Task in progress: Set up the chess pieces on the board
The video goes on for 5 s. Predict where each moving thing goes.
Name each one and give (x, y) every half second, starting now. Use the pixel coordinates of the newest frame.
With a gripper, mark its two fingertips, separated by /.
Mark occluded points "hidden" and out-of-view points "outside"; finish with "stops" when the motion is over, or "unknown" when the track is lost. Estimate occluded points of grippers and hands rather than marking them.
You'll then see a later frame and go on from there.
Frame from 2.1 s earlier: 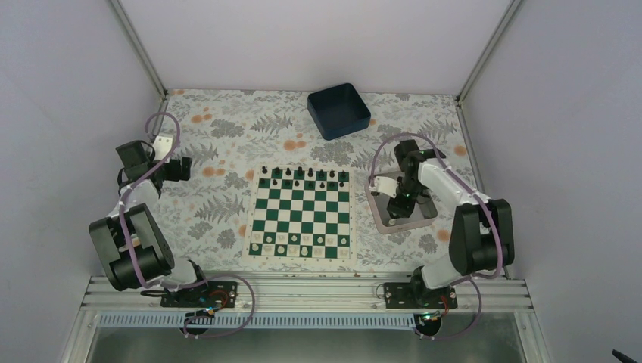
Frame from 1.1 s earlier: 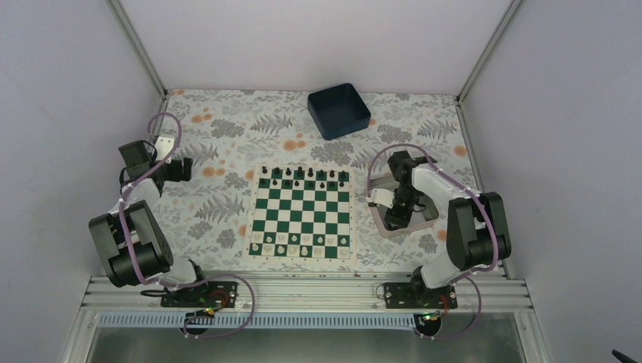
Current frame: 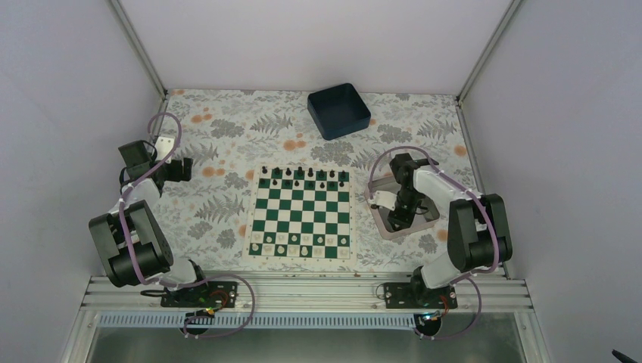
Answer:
white chess piece: hidden hidden (397, 198) hidden hidden (405, 207) (405, 209) hidden hidden hidden hidden
robot's left gripper: (161, 156)/(191, 161) (162, 156)/(192, 161) (164, 153)/(194, 159) (160, 143)/(192, 150) stops
robot's right gripper: (396, 229)/(398, 223) (398, 211)/(399, 208) (366, 202)/(366, 198) (376, 204)/(377, 197) (402, 210)/(407, 203) (411, 205)/(418, 198) (406, 212)/(413, 205) (407, 209)/(410, 206) (409, 207)/(411, 204) (415, 206)/(416, 203) (423, 198)/(423, 195)

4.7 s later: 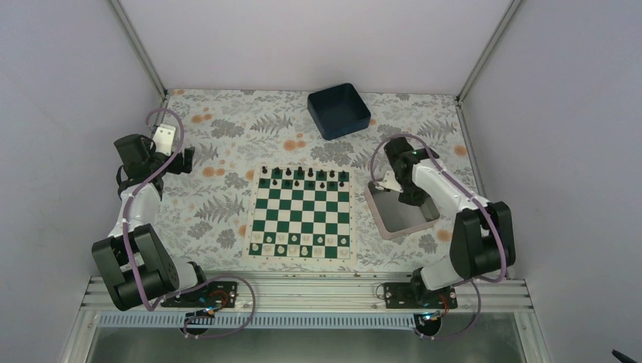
white chess piece: hidden hidden hidden (408, 199) hidden hidden hidden hidden (404, 199) (394, 189) hidden
robot's right gripper: (420, 197)/(421, 193) (421, 198)/(421, 193) (413, 194)/(413, 183) (414, 188)/(421, 177) (404, 203)/(411, 193) (406, 200)/(413, 192) (408, 202)/(414, 195) (408, 202)/(412, 198) (409, 201)/(411, 198) (407, 190)/(411, 184) (396, 198)/(401, 191)

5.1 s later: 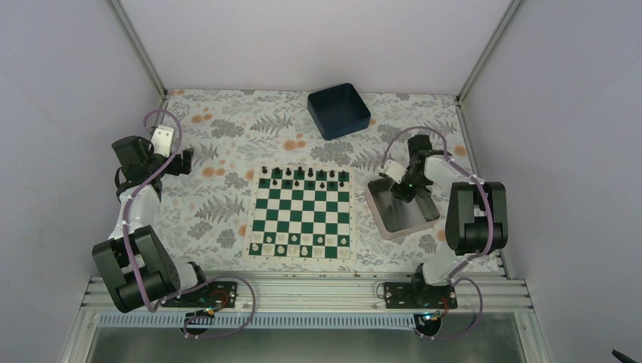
white chess piece: hidden hidden (391, 185) (410, 198) (426, 209) (427, 210) (427, 210) hidden hidden hidden hidden
robot's right gripper: (394, 198)/(400, 190) (393, 195)/(398, 189) (398, 190)/(398, 190) (411, 203)/(411, 201) (431, 193)/(431, 188) (428, 172)/(434, 160) (429, 202)/(436, 192) (421, 216)/(429, 208) (422, 214)/(432, 207) (420, 217)/(430, 211) (414, 211)/(425, 205)

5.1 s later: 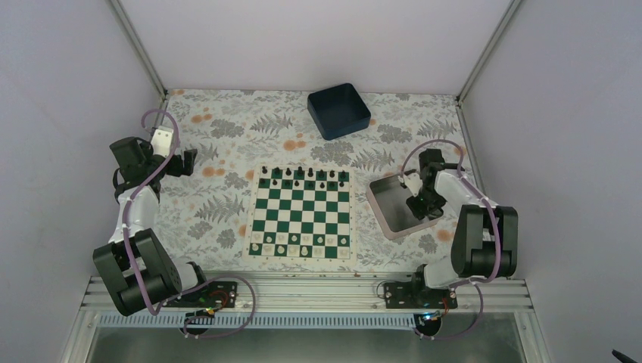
robot's right gripper: (417, 215)/(428, 208) (422, 214)/(434, 206) (422, 212)/(432, 206) (409, 206)/(419, 200) (416, 206)/(427, 200) (418, 210)/(429, 203) (422, 206)/(427, 203) (428, 189)/(431, 186) (423, 194)/(425, 190) (421, 204)/(422, 200) (422, 201)/(422, 196)

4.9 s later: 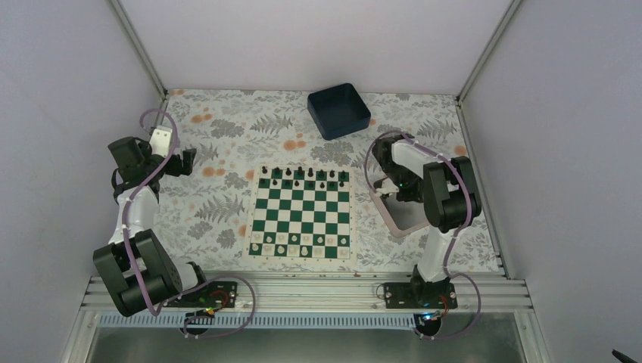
robot's right gripper: (422, 201)/(423, 197) (419, 199)/(420, 190) (411, 189)/(416, 177) (410, 192)/(420, 186) (411, 191)/(421, 187) (413, 197)/(418, 196) (416, 191)/(418, 190) (362, 192)/(363, 191) (338, 245)/(338, 243) (329, 247)/(329, 245) (331, 251)/(331, 249)

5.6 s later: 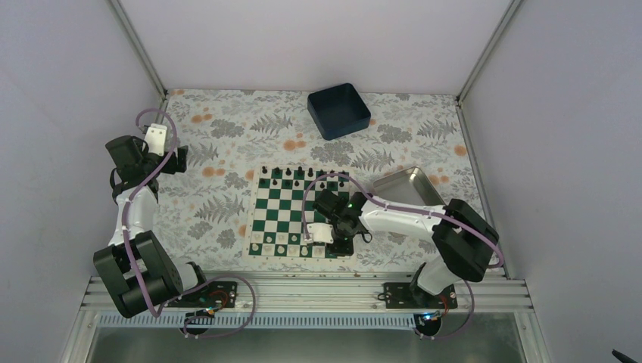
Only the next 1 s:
robot's right gripper: (331, 253)/(331, 249) (332, 255)/(332, 246) (314, 178)/(327, 139)

